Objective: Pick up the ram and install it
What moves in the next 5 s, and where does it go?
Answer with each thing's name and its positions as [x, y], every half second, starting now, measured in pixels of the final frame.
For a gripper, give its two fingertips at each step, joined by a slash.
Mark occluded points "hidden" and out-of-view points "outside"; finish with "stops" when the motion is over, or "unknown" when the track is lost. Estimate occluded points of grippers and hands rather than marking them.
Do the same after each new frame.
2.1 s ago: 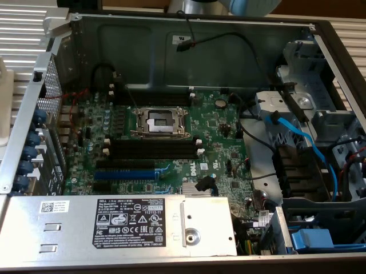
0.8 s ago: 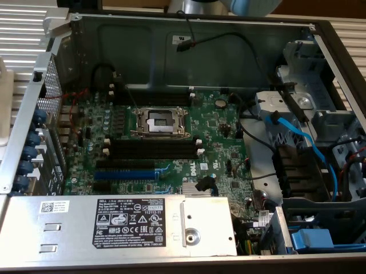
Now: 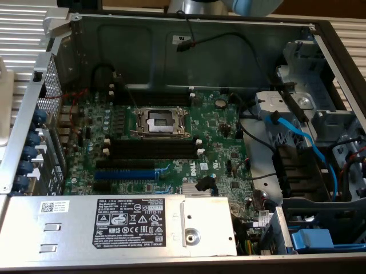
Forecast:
green RAM stick: hidden hidden hidden [1, 3] [8, 4] [15, 4] [22, 4] [25, 4] [29, 5] [33, 5] [38, 6]
gripper: outside outside outside outside outside outside outside [1, 2]/[0, 3] [3, 2]/[3, 3] [10, 3]/[10, 4] [29, 3]/[28, 4]

